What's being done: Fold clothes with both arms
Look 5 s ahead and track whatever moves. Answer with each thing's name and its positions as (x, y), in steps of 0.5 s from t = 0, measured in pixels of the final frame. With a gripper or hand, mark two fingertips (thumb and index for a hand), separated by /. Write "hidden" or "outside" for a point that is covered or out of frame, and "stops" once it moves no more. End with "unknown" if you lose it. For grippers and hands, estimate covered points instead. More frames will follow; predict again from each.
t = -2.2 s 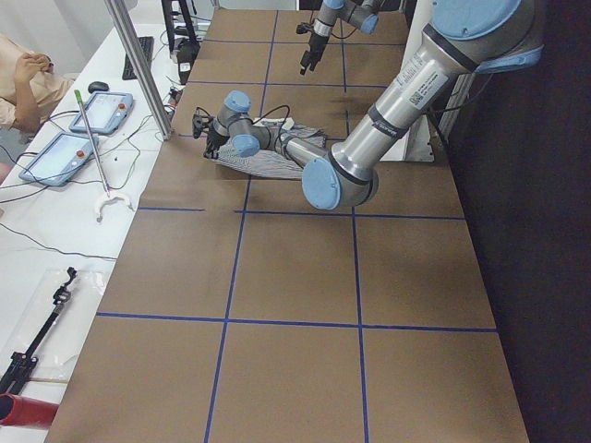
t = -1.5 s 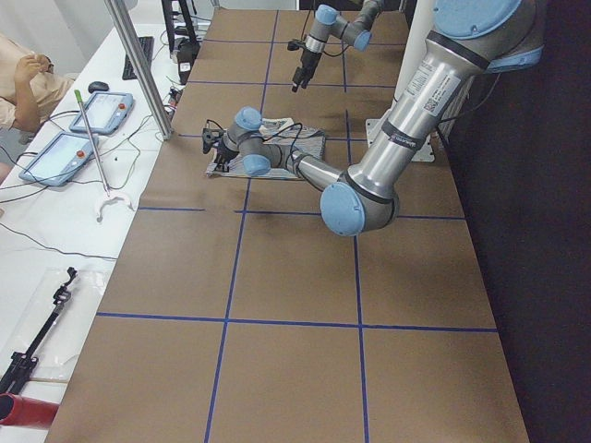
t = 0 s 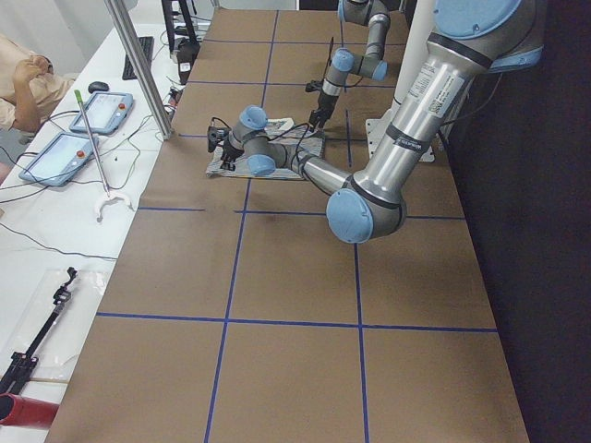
striped shirt: (267, 150) (267, 150) (267, 150) (273, 148) (276, 147) (276, 147) (276, 147) (278, 145) (284, 142) (290, 139) (286, 138)
robot's left gripper: (223, 169)/(223, 161) (223, 168)/(223, 161) (223, 166)/(223, 159) (265, 155)/(263, 147) (313, 163)/(308, 154) (328, 169)/(322, 159) (334, 170)/(328, 161) (337, 172)/(332, 164) (336, 166)/(336, 166) (343, 142)/(343, 142) (313, 128)/(312, 128)
robot's right gripper: (311, 134)/(320, 130) (314, 134)/(317, 133) (315, 132)/(316, 132) (318, 121)/(319, 120) (320, 119)/(320, 119) (320, 119)/(321, 119) (320, 119)/(321, 119) (320, 120)/(321, 119) (321, 119)/(321, 119) (337, 105)/(337, 105) (320, 94)/(320, 94)

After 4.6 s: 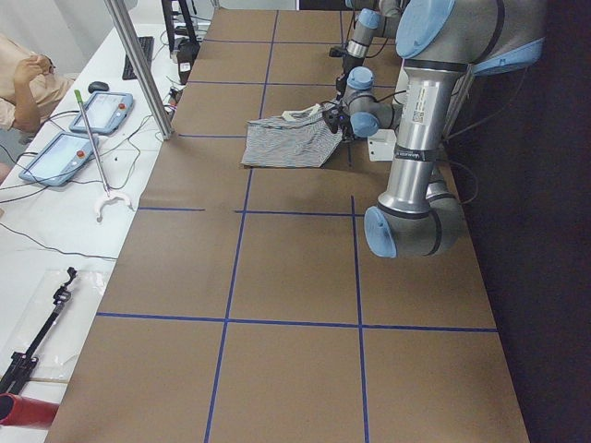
striped shirt: (291, 138) (286, 137) (281, 137) (277, 137) stops
robot's left gripper: (343, 139)/(343, 139) (306, 128)/(306, 127) (270, 136)/(270, 136) (247, 152)/(247, 152) (220, 168)/(218, 153) (220, 191)/(224, 171) (198, 226)/(211, 203) (162, 288)/(187, 262) (171, 302)/(193, 270) (225, 311)/(237, 279) (245, 318)/(257, 286)
robot's right gripper: (338, 102)/(338, 102) (315, 94)/(315, 94) (280, 98)/(280, 98) (248, 113)/(253, 112) (227, 105)/(239, 101) (230, 81)/(240, 75) (232, 31)/(239, 26) (249, 1)/outside (270, 8)/(268, 1) (273, 14)/(272, 7) (274, 15)/(272, 8)

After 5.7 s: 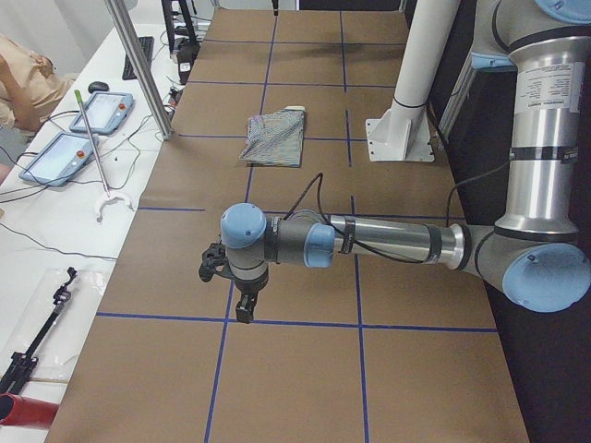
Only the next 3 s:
person's hand: outside (11, 63)/(5, 53) (20, 66)/(18, 57) (29, 70)/(34, 63) (33, 71)/(39, 65) stops
robot's left gripper: (249, 318)/(260, 286) (252, 316)/(262, 284) (252, 307)/(263, 275) (255, 290)/(267, 260) (258, 291)/(270, 261) (271, 296)/(281, 265) (274, 305)/(283, 273)

